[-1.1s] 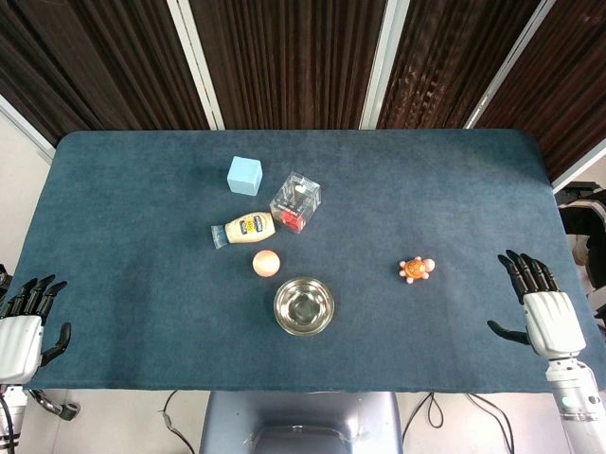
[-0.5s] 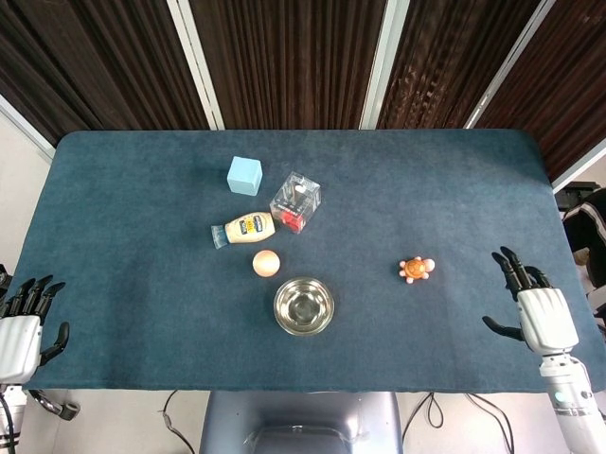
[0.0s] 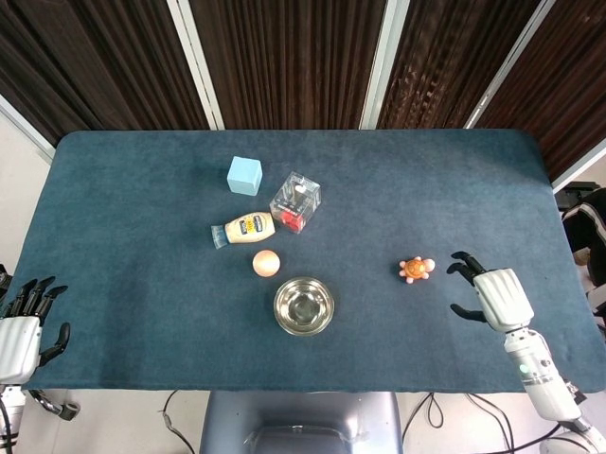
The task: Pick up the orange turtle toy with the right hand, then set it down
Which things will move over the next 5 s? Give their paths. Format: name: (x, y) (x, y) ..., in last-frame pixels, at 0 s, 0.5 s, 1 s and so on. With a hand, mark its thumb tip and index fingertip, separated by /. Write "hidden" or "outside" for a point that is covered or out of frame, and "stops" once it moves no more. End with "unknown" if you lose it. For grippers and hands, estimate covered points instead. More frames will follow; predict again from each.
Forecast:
left robot hand: (66, 323)/(67, 287) (67, 325)/(68, 289) (61, 327)/(61, 292) stops
right robot hand: (451, 305)/(448, 271) (438, 294)/(433, 260) (426, 289)/(422, 259) (417, 287)/(413, 259) (412, 283)/(410, 261) (410, 279)/(409, 262) (411, 279)/(409, 260) (418, 282)/(407, 241) (416, 287)/(409, 248) (414, 283)/(411, 261) (414, 278)/(410, 261)

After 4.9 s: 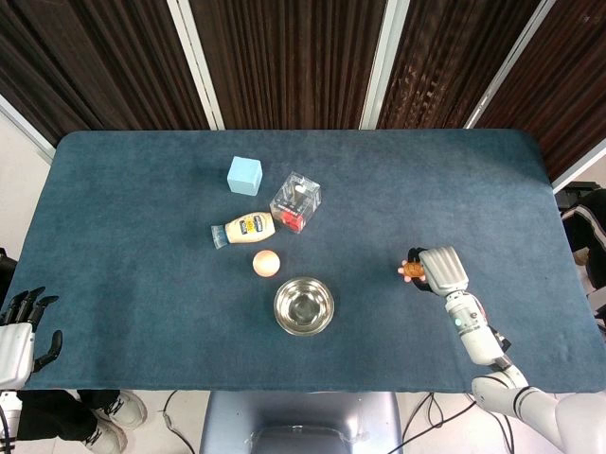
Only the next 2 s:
right robot hand: (413, 278)/(409, 261) (418, 280)/(413, 262) (421, 300)/(411, 243) (451, 316)/(447, 258) (486, 332)/(491, 270)

